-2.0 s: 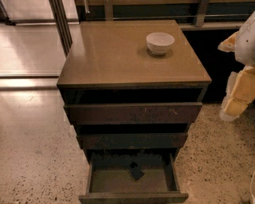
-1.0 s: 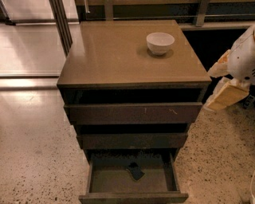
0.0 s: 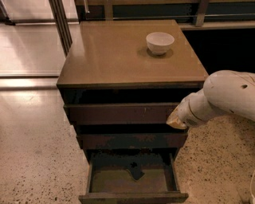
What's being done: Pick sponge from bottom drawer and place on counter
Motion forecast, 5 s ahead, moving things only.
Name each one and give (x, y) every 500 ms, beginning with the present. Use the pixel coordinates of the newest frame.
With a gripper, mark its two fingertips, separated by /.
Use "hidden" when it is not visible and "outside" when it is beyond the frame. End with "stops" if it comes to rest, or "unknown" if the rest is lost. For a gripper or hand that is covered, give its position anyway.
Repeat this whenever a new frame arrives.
robot gripper: (170, 118)/(167, 123) (170, 127)/(167, 132) (167, 146)/(165, 150) (161, 149)/(159, 152) (156, 152)/(154, 155) (155, 153)/(154, 156) (154, 158)/(152, 161) (147, 165)/(145, 168) (144, 168)/(142, 171) (143, 169)/(141, 172) (141, 170)/(139, 174)

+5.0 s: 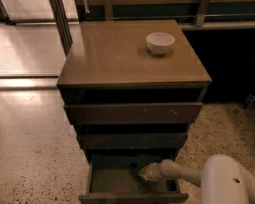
robot gripper: (141, 170)/(139, 174) (143, 167)/(136, 182) (147, 162)/(135, 188) (146, 162)/(134, 188) (144, 163)/(133, 188) (141, 165)/(132, 185) (138, 167)/(133, 182) (139, 166)/(134, 180) (140, 165)/(136, 178) (139, 165)/(135, 179) (137, 165)/(135, 180)

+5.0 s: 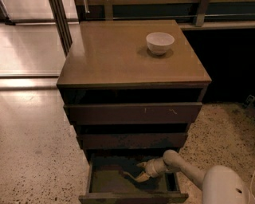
green and yellow sponge: (133, 171) (133, 170) (133, 165) (134, 161) (133, 159) (132, 152) (129, 140) (129, 139) (130, 131) (132, 105) (135, 91)
robot gripper: (137, 165)/(135, 180) (136, 163)/(136, 179) (136, 157)/(137, 174) (137, 153)/(138, 170) (136, 150)/(138, 168) (134, 142)/(137, 163) (134, 129)/(135, 152) (134, 127)/(136, 151) (135, 120)/(136, 143) (139, 95)/(138, 117) (142, 81)/(140, 103)

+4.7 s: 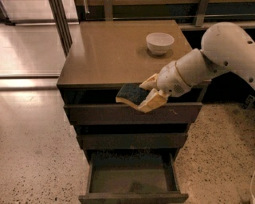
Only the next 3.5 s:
green and yellow sponge: (133, 96) (135, 88) (137, 80) (138, 71) (135, 63) (134, 62) (133, 60) (133, 60)
robot gripper: (140, 86)/(139, 108) (143, 78)/(140, 101) (145, 71)/(142, 93) (146, 64)/(141, 83) (143, 57)/(137, 75) (142, 55)/(136, 73) (141, 54)/(135, 71) (141, 54)/(135, 71)

